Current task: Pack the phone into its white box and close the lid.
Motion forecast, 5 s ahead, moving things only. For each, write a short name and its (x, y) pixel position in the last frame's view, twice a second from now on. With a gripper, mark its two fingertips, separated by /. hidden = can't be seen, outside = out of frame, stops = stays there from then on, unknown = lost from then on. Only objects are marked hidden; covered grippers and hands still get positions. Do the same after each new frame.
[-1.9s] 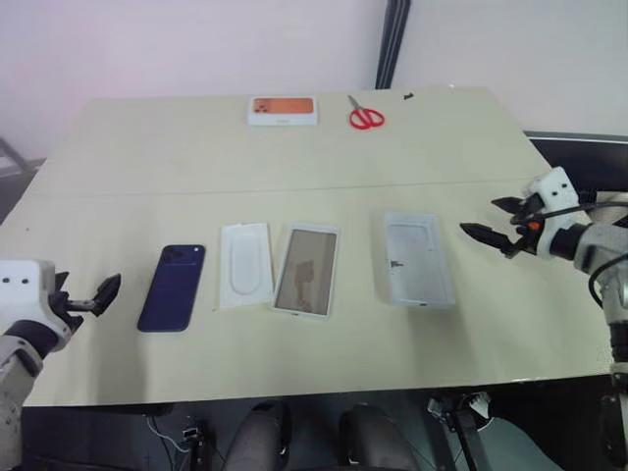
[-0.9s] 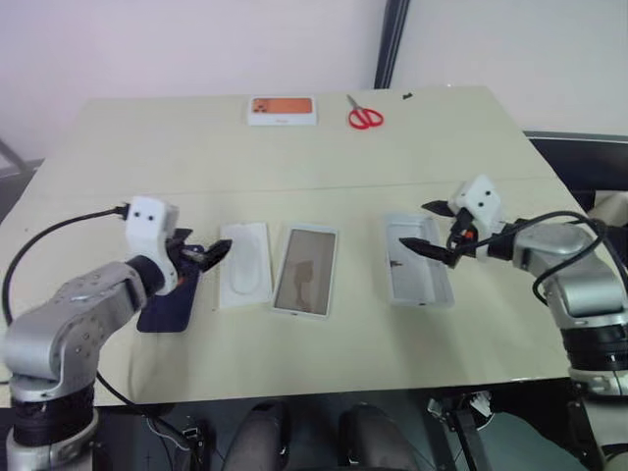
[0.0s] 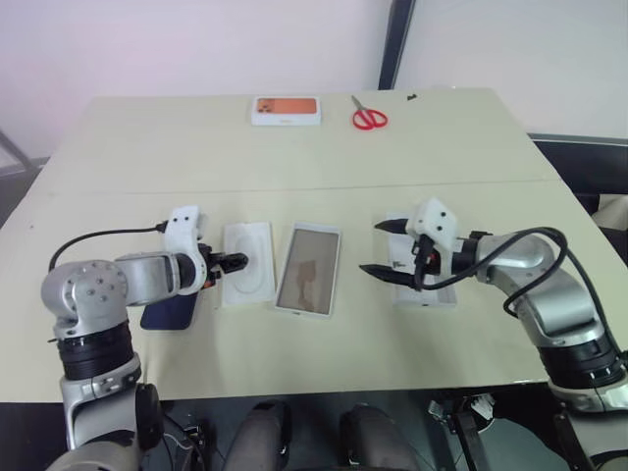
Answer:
white insert tray: (248, 264) (242, 255) (278, 219) (308, 266) (313, 270) (297, 266) (292, 266) (287, 266) (285, 265) (297, 265) (300, 265)
white box base: (307, 271) (307, 271) (307, 271) (307, 271) (307, 271) (296, 268) (292, 268) (287, 268) (285, 267) (297, 267) (300, 267)
left gripper: (248, 259)/(242, 262) (233, 256)/(234, 255) (263, 214)/(259, 217) (296, 254)/(293, 261) (305, 259)/(298, 264) (276, 230)/(267, 235) (255, 272)/(242, 261) (234, 315)/(218, 286) (237, 309)/(219, 282) (228, 302)/(208, 278) (227, 314)/(209, 287)
right gripper: (358, 266)/(374, 226) (356, 272)/(372, 231) (355, 262)/(371, 220) (361, 261)/(377, 220) (362, 279)/(374, 235) (344, 262)/(351, 236) (318, 262)/(322, 244) (291, 261)/(292, 252) (298, 262)/(297, 255) (304, 274)/(303, 268) (303, 305)/(303, 285)

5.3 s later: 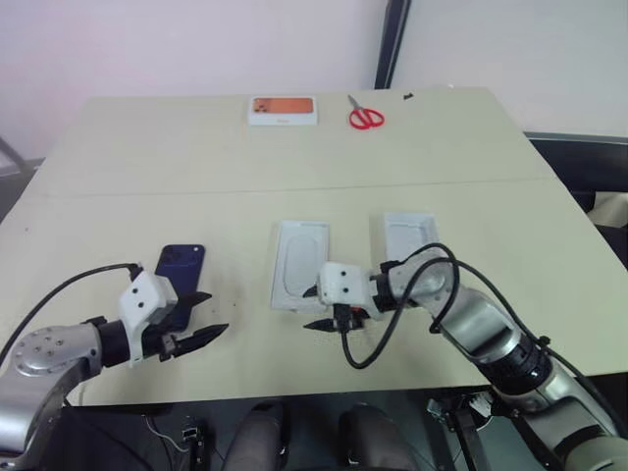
dark blue phone: (172, 287) (172, 287) (172, 287) (172, 287) (172, 287) (190, 287) (203, 286) (209, 280) (210, 273) (219, 275) (230, 271)
white insert tray: (300, 265) (317, 265) (334, 266) stops
white box base: (300, 267) (317, 267) (335, 268) stops
left gripper: (229, 325)/(212, 295) (227, 317)/(209, 289) (227, 306)/(208, 278) (199, 279)/(167, 263) (172, 272)/(142, 272) (196, 279)/(170, 285) (221, 281)/(199, 288) (225, 279)/(213, 285) (222, 273)/(216, 277) (224, 273)/(218, 278) (226, 269)/(222, 273)
right gripper: (302, 326)/(302, 295) (324, 315)/(324, 306) (344, 316)/(344, 305) (308, 286)/(309, 275) (262, 272)/(262, 269) (237, 285)/(237, 281) (234, 287)/(234, 283) (236, 287)/(236, 283) (245, 283)/(245, 279) (259, 275)/(259, 271) (276, 261)/(277, 258)

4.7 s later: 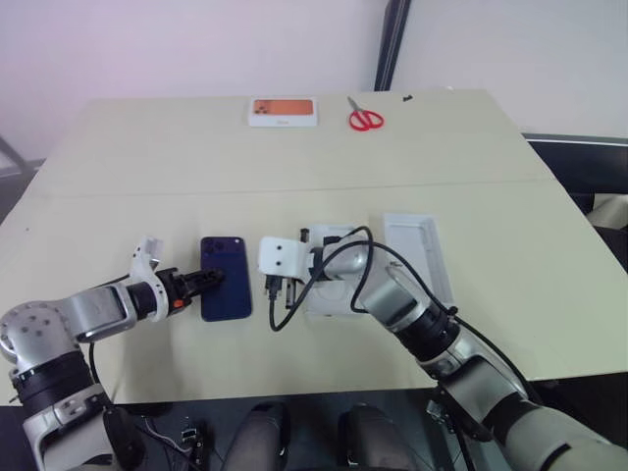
dark blue phone: (226, 279) (233, 266) (328, 238) (334, 263) (334, 269) (334, 269) (339, 271) (369, 279) (378, 285) stops
white box base: (335, 271) (335, 271) (335, 271) (335, 271) (335, 271) (335, 271) (340, 273) (369, 281) (379, 286) stops
white box lid with blue phone picture: (419, 259) (419, 259) (419, 259) (419, 259) (419, 259) (419, 259) (422, 259) (434, 259) stops
left gripper: (225, 276)/(220, 280) (228, 264)/(223, 269) (320, 235)/(315, 240) (329, 251)/(320, 256) (313, 244)/(297, 250) (273, 239)/(270, 240) (313, 266)/(310, 263) (340, 283)/(337, 279) (349, 290)/(346, 287) (345, 276)/(342, 273) (323, 257)/(320, 255)
right gripper: (265, 272)/(265, 268) (284, 254)/(285, 251) (366, 239)/(367, 237) (375, 240)/(376, 238) (375, 240)/(377, 237) (378, 250)/(379, 246) (379, 273)/(379, 269) (400, 284)/(400, 280) (407, 289)/(407, 285) (405, 282)/(406, 272) (407, 274)/(420, 258)

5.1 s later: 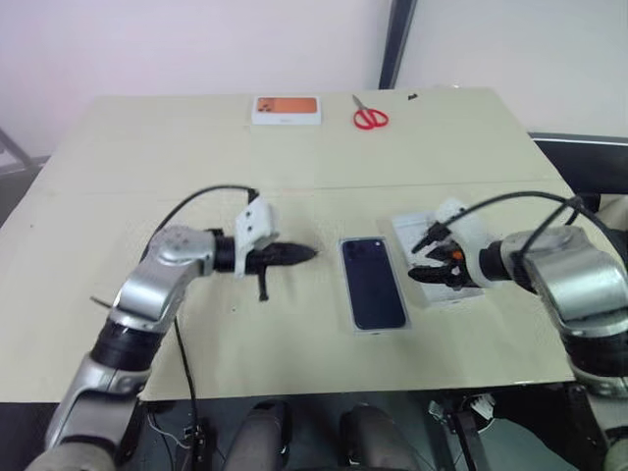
white box lid with blue phone picture: (439, 258) (427, 239) (394, 192) (303, 247) (327, 268) (338, 269) (349, 270) (352, 270) (370, 275) (376, 281) (376, 280)
left gripper: (318, 253)/(315, 251) (306, 275)/(304, 273) (292, 254)/(289, 252) (271, 237)/(269, 235) (304, 263)/(301, 261) (304, 263)/(301, 261) (303, 264)/(300, 262) (318, 282)/(315, 279) (338, 289)/(335, 286) (347, 301)/(344, 298) (346, 299)/(343, 295)
right gripper: (407, 273)/(424, 255) (396, 258)/(414, 249) (381, 209)/(394, 212) (292, 256)/(306, 266) (317, 266)/(331, 277) (355, 258)/(363, 262) (393, 250)/(396, 248) (387, 269)/(388, 264) (402, 285)/(402, 281) (409, 289)/(409, 285) (408, 289)/(408, 285)

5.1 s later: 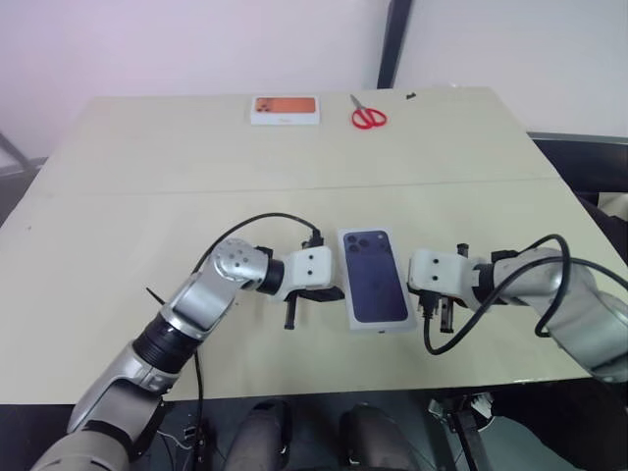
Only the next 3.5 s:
left gripper: (345, 297)/(342, 293) (347, 295)/(344, 291) (349, 295)/(346, 291) (348, 295)/(345, 291) (344, 287)/(341, 284) (355, 258)/(352, 255) (338, 256)/(335, 254) (245, 223)/(242, 221)
right gripper: (407, 288)/(407, 285) (410, 291)/(410, 287) (411, 292)/(411, 288) (415, 293)/(415, 289) (415, 294)/(417, 291) (405, 330)/(406, 326) (411, 307)/(413, 304) (438, 206)/(440, 203)

